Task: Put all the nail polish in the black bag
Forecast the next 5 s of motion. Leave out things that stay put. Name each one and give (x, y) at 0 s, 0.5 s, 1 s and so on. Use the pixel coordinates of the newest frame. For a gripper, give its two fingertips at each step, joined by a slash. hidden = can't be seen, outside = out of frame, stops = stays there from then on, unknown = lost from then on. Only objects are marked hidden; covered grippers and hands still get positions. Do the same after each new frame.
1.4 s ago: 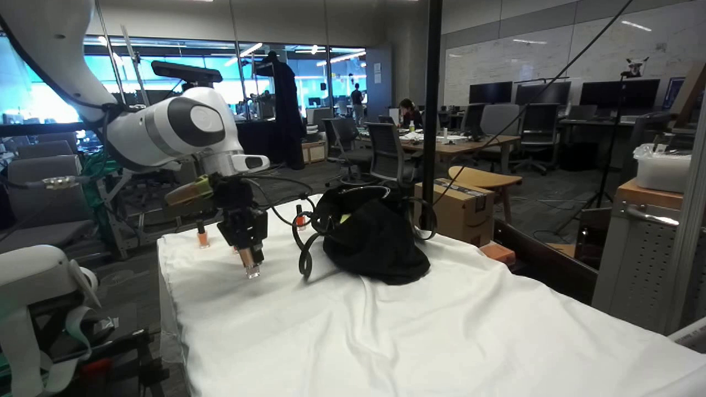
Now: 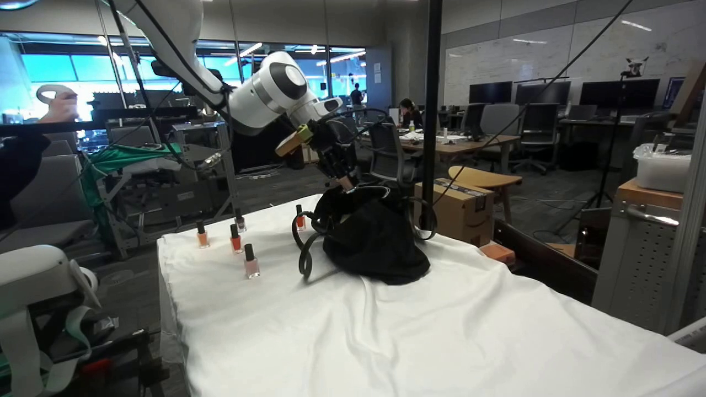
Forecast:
gripper: (357, 183)/(348, 187) (376, 189)/(366, 193) (386, 187)/(371, 194) (384, 180)/(362, 191) (337, 170)/(318, 181) (283, 187)/(267, 197) (255, 217)/(240, 223) (251, 241)/(233, 238) (249, 252)/(231, 245) (249, 263)/(230, 254) (251, 266)/(230, 257)

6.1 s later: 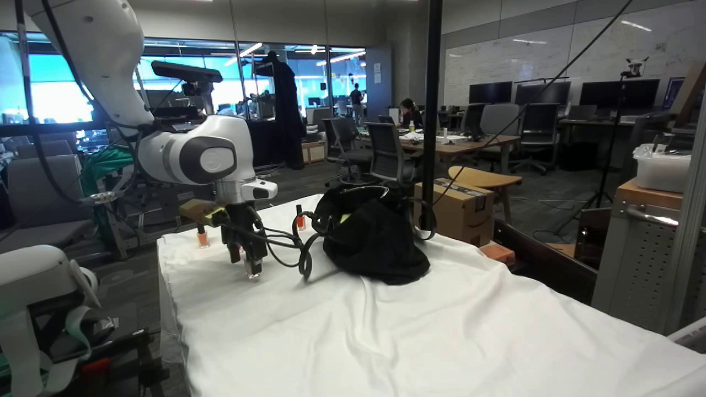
pink nail polish bottle: (252, 262) (252, 263) (252, 263) (253, 254) (261, 220) (292, 190) (319, 186) (344, 188) (366, 190) hidden hidden
gripper: (257, 272)/(237, 262) (256, 273)/(241, 266) (256, 274)/(246, 270) (257, 268)/(248, 265) (266, 229)/(258, 228) (297, 195)/(289, 196) (335, 188)/(326, 189) (358, 191)/(350, 192) (378, 191)/(368, 194) (387, 187)/(367, 193) (370, 178)/(350, 186)

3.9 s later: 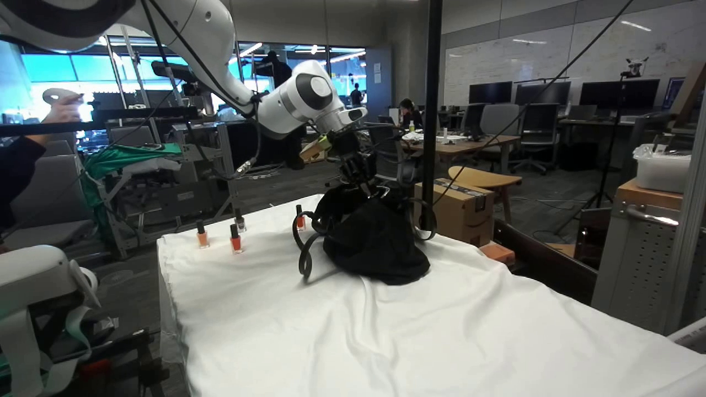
gripper: (376, 191)/(367, 194) (387, 188)/(368, 194) (374, 180)/(355, 188) (331, 175)/(315, 181) (290, 190)/(276, 193) (263, 205)/(248, 204) (254, 225)/(239, 220) (248, 236)/(235, 228) (245, 243)/(231, 233) (245, 244)/(232, 234) (245, 249)/(232, 238)

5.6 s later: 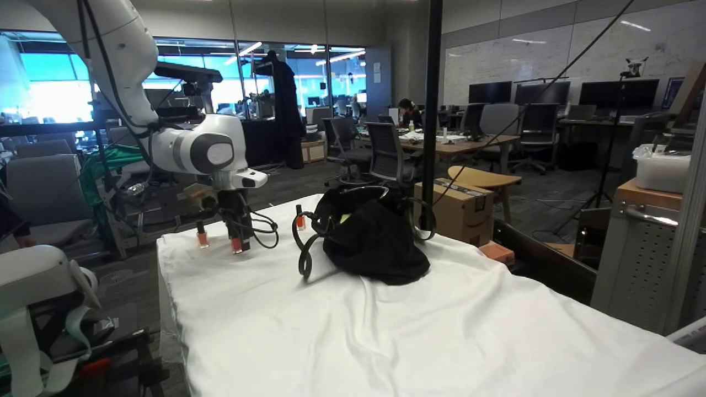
red-orange nail polish bottle: (236, 240) (236, 241) (236, 241) (249, 239) (286, 211) (328, 196) hidden hidden hidden hidden hidden
gripper: (246, 248)/(233, 238) (244, 250)/(234, 242) (241, 250)/(235, 247) (253, 252)/(247, 249) (291, 221)/(284, 221) (341, 192)/(334, 194) (378, 206)/(371, 209) (392, 203)/(378, 209) (383, 203)/(366, 209) (350, 192)/(333, 198) (303, 195)/(287, 199)

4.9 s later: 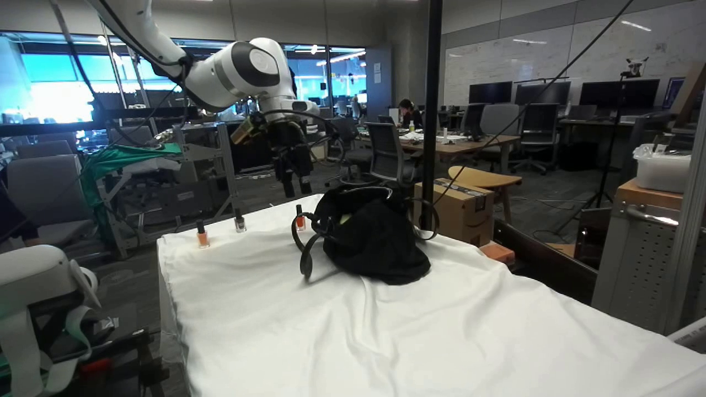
gripper: (310, 193)/(295, 197) (253, 224)/(239, 224) (224, 255)/(206, 253) (225, 251)/(206, 249) (239, 238)/(221, 235) (236, 235)/(221, 230) (225, 230)/(213, 225) (216, 231)/(206, 226) (210, 232)/(199, 227) (208, 235)/(197, 229) (206, 241)/(195, 234)

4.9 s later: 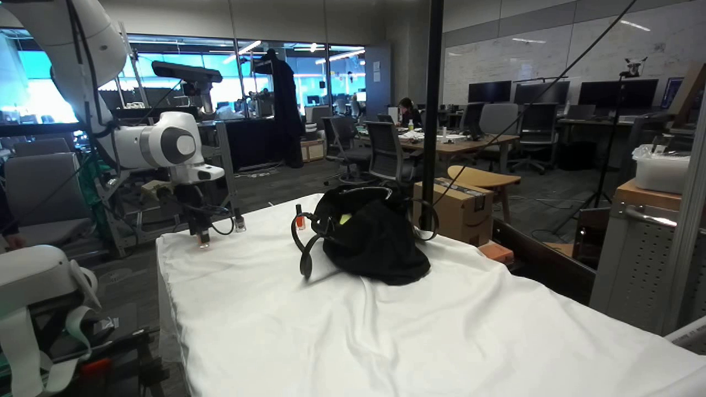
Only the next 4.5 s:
peach nail polish bottle: (202, 235) (202, 235) (202, 235) (205, 236) (216, 235) (248, 218) (282, 201) (317, 191) hidden hidden
gripper: (206, 240)/(195, 233) (206, 242)/(194, 234) (206, 244)/(197, 238) (206, 244)/(201, 241) (219, 243)/(214, 239) (250, 228)/(246, 224) (286, 209)/(282, 206) (319, 195)/(314, 193) (353, 195)/(347, 193) (376, 201)/(368, 199)

